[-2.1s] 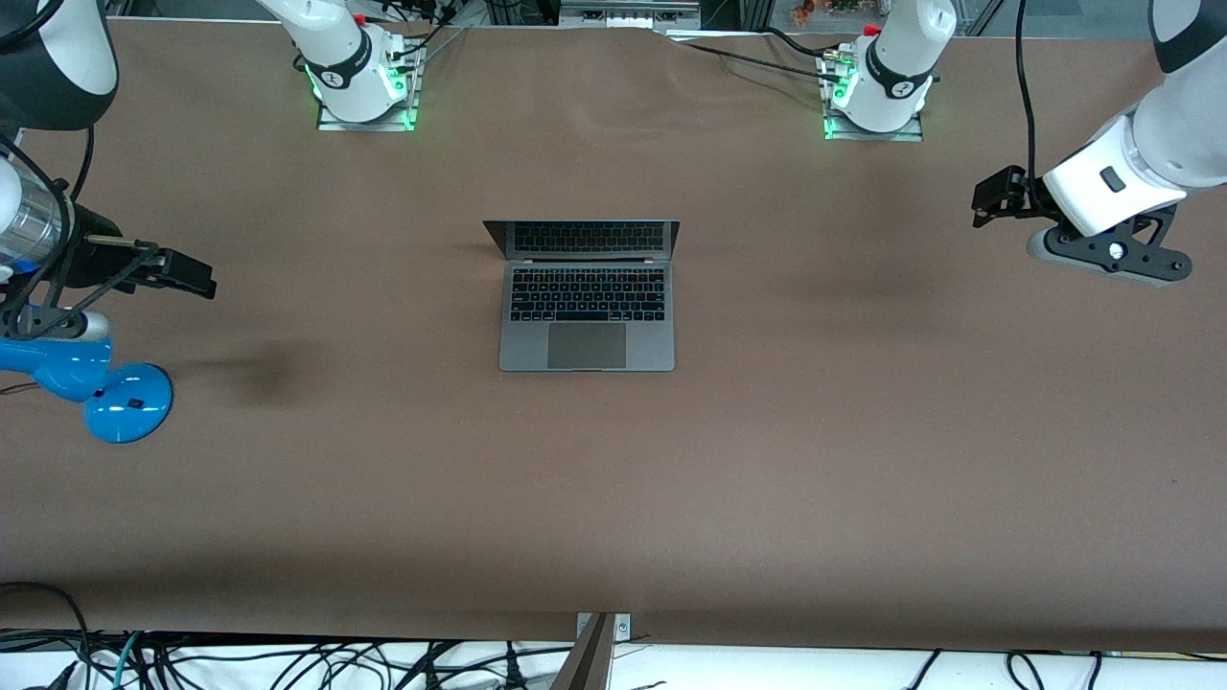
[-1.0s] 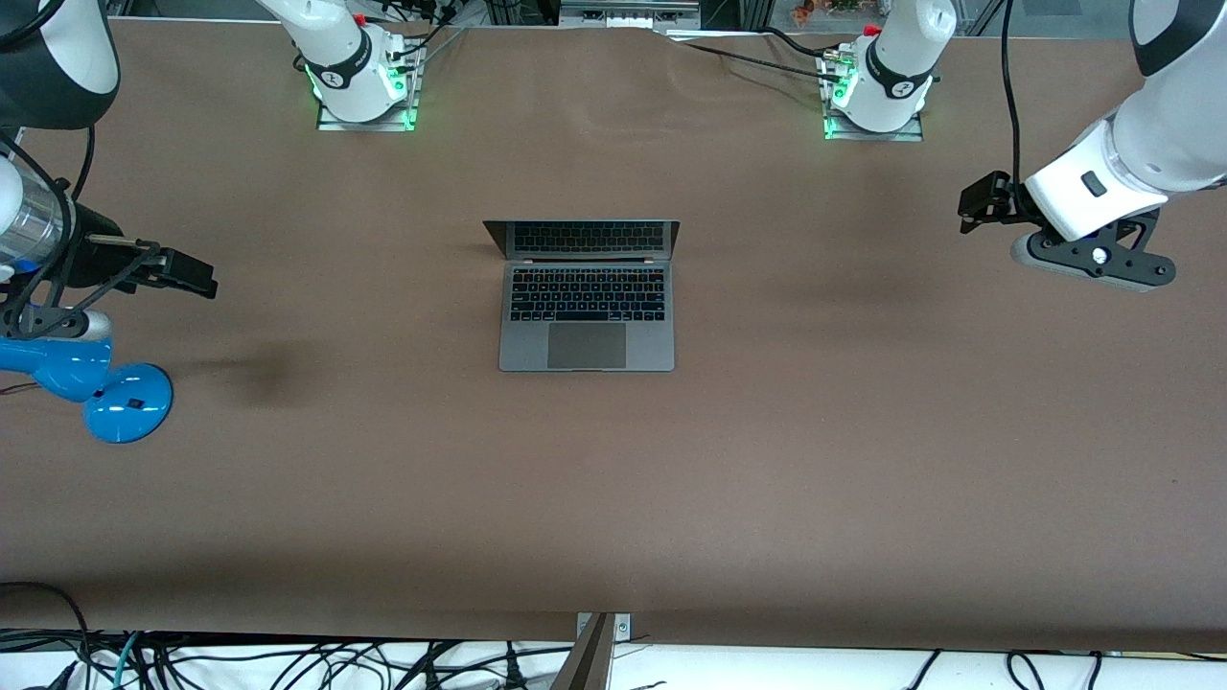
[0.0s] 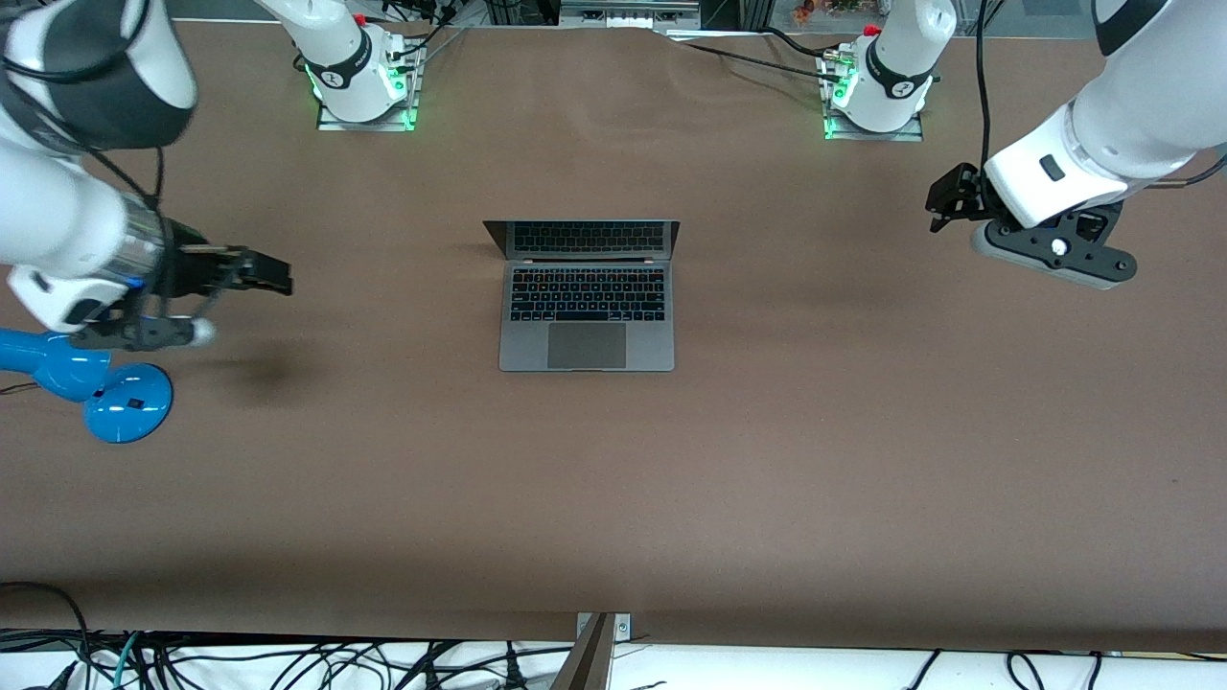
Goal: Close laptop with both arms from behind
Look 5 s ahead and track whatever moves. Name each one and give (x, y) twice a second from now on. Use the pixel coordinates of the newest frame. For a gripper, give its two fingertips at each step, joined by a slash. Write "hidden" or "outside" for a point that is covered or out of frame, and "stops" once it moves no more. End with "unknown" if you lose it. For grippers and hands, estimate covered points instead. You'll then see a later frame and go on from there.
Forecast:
robot's left gripper: (935, 226)/(1013, 249) (912, 244)/(985, 267) (839, 238)/(913, 250) (720, 204)/(787, 211) (667, 179)/(712, 182) (664, 181)/(665, 181) (655, 201)/(656, 200) (650, 213)/(651, 212) (651, 218)/(651, 218) (651, 235)/(651, 235) (650, 262)/(650, 262)
robot's right gripper: (220, 291)/(288, 288) (359, 263)/(408, 252) (419, 232)/(450, 224) (472, 213)/(489, 209) (501, 205)/(506, 205) (505, 212)/(509, 212) (506, 213)/(510, 213) (506, 217)/(510, 216) (506, 224)/(510, 223) (506, 237)/(510, 236) (505, 256)/(509, 256)

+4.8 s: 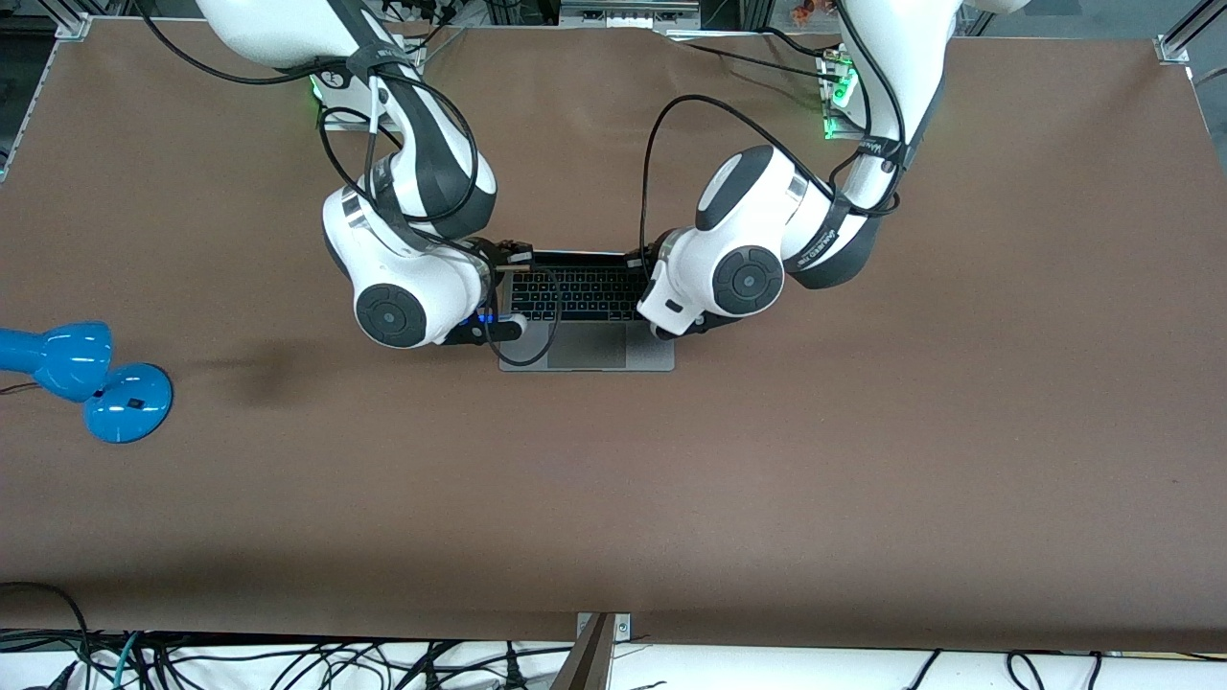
robot's left gripper: (650, 249)/(651, 249) (649, 277)/(649, 277) (654, 293)/(654, 293) (654, 300)/(654, 300) (653, 306)/(653, 306) (652, 310)/(653, 310) (652, 315)/(652, 315) (652, 324)/(652, 323) (655, 332)/(656, 331) (654, 332)/(656, 331) (651, 347)/(675, 338)
robot's right gripper: (506, 246)/(510, 246) (505, 267)/(509, 267) (506, 275)/(511, 274) (506, 292)/(509, 292) (501, 313)/(505, 313) (505, 326)/(509, 326) (506, 335)/(508, 335) (508, 343)/(509, 343) stops

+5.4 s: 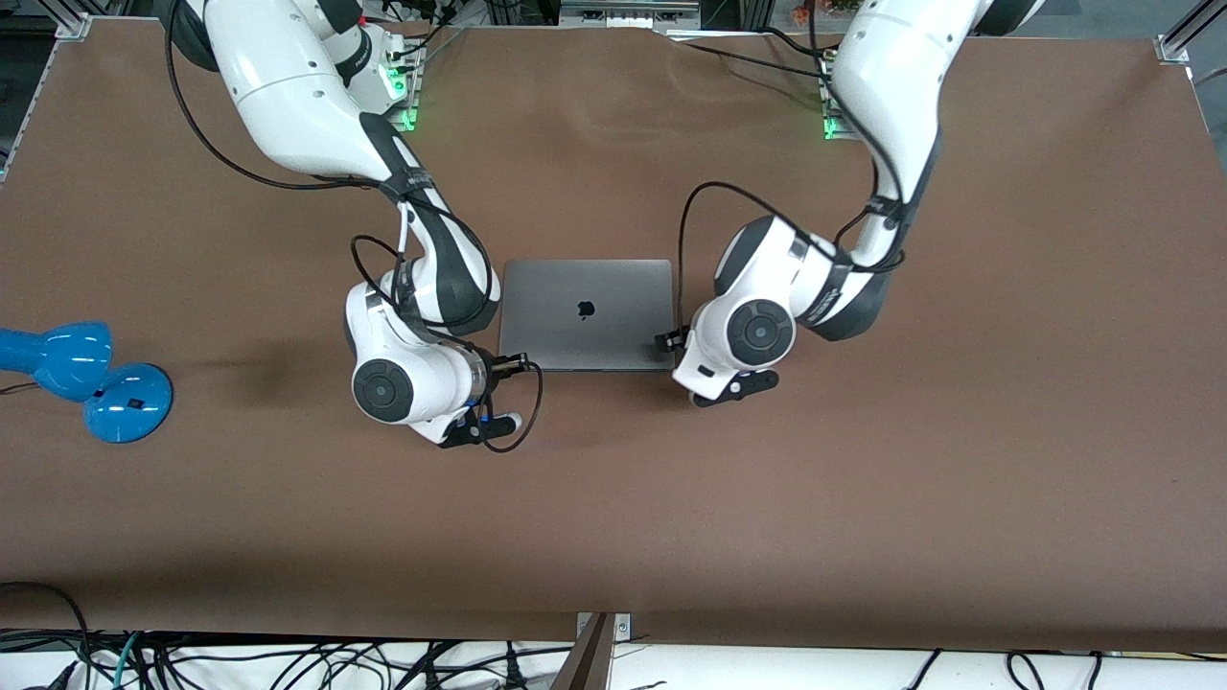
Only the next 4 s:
robot's left gripper: (670, 338)/(720, 324) (777, 332)/(838, 318) (953, 292)/(1026, 283) (1036, 258)/(1113, 255) (1039, 185)/(1123, 187) (989, 177)/(1070, 181) (992, 186)/(1070, 188) (1004, 174)/(1083, 174) (1009, 166)/(1089, 165)
robot's right gripper: (498, 368)/(519, 363) (429, 375)/(486, 358) (307, 348)/(376, 337) (155, 298)/(228, 299) (106, 251)/(178, 257) (119, 244)/(189, 250) (136, 246)/(208, 250) stops

